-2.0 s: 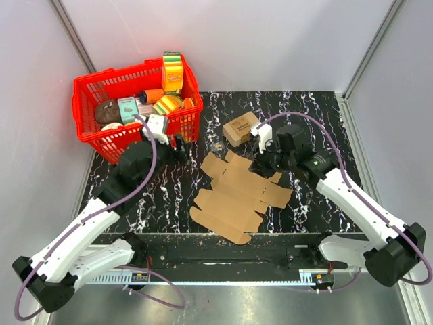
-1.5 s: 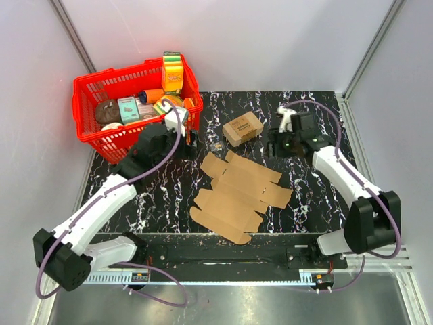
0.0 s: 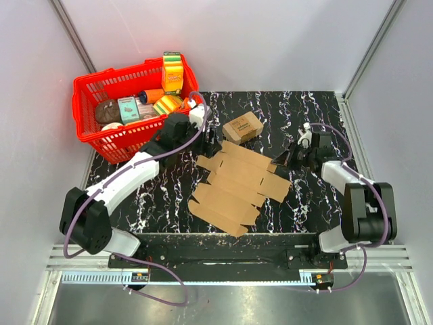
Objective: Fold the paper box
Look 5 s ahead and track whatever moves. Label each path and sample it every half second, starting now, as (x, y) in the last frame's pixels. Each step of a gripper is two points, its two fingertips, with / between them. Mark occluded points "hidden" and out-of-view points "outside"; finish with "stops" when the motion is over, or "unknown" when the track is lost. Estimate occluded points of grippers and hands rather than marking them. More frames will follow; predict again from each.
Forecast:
brown cardboard box blank: (235, 186) (231, 180) (227, 181) (224, 185) (221, 189) (221, 189) (225, 185) (227, 183) stops
robot's left gripper: (207, 140)/(221, 146) (201, 127)/(213, 136) (202, 128)/(212, 134) (206, 126)/(214, 131) (212, 127)/(219, 133) (213, 130)/(220, 135) (215, 132)/(220, 138) (213, 132)/(219, 137) (208, 128)/(215, 134) (212, 131)/(217, 135) (214, 137)/(218, 140)
robot's right gripper: (273, 163)/(273, 163) (263, 157)/(263, 157) (261, 154)/(261, 154) (257, 159)/(257, 159) (250, 165)/(250, 165) (250, 167)/(250, 167) (254, 162)/(254, 162) stops

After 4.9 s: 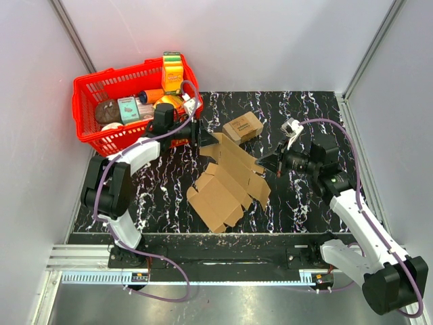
brown cardboard box blank: (227, 182) (225, 181) (236, 179) (243, 174) (244, 171) (244, 171) (244, 172) (241, 173) (235, 175) stops
robot's right gripper: (257, 161)/(257, 161) (256, 161)/(256, 161) (256, 157)/(263, 151) (254, 149)/(265, 140) (252, 136)/(261, 121) (253, 132)/(257, 117) (251, 140)/(253, 126) (245, 144)/(246, 135) (249, 151)/(249, 148) (247, 149)/(247, 149) (245, 149)/(245, 149)

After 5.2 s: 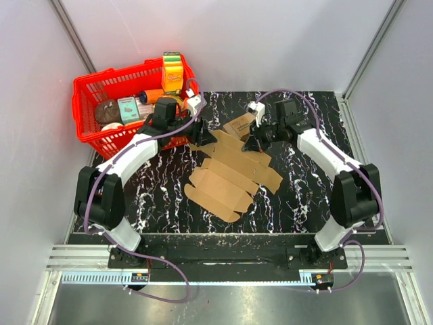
brown cardboard box blank: (231, 174) (235, 177) (239, 181) (240, 183) (234, 175) (230, 180) (232, 189) (232, 187) (231, 180) (232, 188) (238, 187)
robot's left gripper: (210, 133)/(217, 139) (198, 119)/(209, 126) (193, 114)/(204, 120) (195, 115)/(205, 121) (196, 118)/(205, 125) stops
robot's right gripper: (243, 149)/(243, 149) (256, 150)/(256, 150) (264, 159)/(264, 159) (255, 168)/(255, 168) (248, 154)/(248, 154) (256, 165)/(256, 165) (254, 167)/(254, 167) (250, 167)/(250, 167) (249, 159)/(249, 159) (247, 170)/(247, 170) (252, 161)/(252, 161)

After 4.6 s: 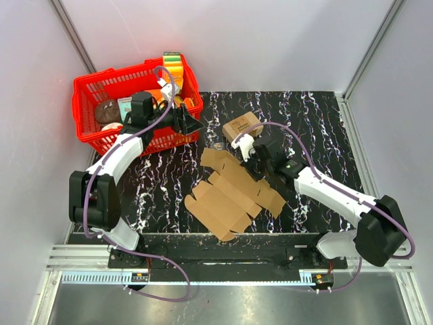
brown cardboard box blank: (233, 192) (239, 185) (239, 187) (238, 186) (238, 186) (237, 186) (237, 187) (237, 189) (241, 184) stops
robot's left gripper: (193, 119)/(203, 124) (192, 119)/(202, 123) (214, 136)/(215, 136) (214, 145)/(214, 145) (216, 154)/(216, 154) (220, 154)/(220, 154) (229, 159)/(229, 159) (223, 171)/(223, 171) (207, 163)/(207, 163) (200, 146)/(200, 146) (204, 140)/(206, 141)
robot's right gripper: (248, 170)/(248, 170) (252, 161)/(252, 161) (254, 162)/(254, 162) (253, 163)/(253, 163) (253, 163)/(253, 163) (252, 164)/(252, 164) (250, 164)/(250, 164) (253, 166)/(253, 166) (256, 162)/(256, 162) (250, 167)/(250, 167) (249, 166)/(249, 166)

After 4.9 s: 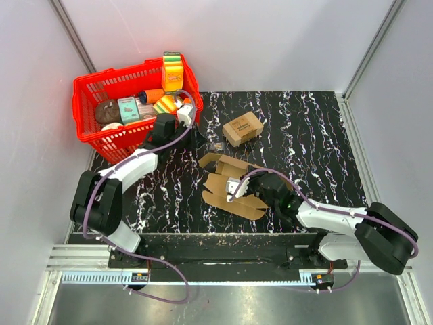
brown cardboard box blank: (242, 184) (239, 187) (236, 191) (235, 193) (234, 193) (233, 191) stops
robot's left gripper: (204, 139)/(206, 140) (200, 144)/(205, 145) (202, 158)/(208, 162) (200, 162)/(206, 166) (200, 163)/(207, 167) (201, 164)/(207, 168) (201, 163)/(208, 167) (199, 159)/(206, 162) (188, 157)/(198, 160) (183, 155)/(194, 157) (191, 161)/(194, 162)

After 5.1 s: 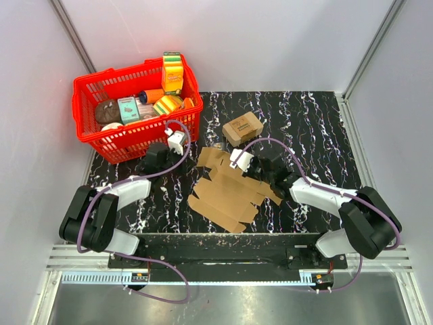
robot's left gripper: (194, 163)/(196, 163) (206, 174)/(206, 174) (203, 179)/(203, 179) (207, 180)/(207, 180) (204, 173)/(204, 173) (198, 146)/(198, 146) (201, 143)/(201, 143) (199, 136)/(200, 136) (213, 143)/(214, 143) (215, 159)/(215, 159) (214, 165)/(214, 165)

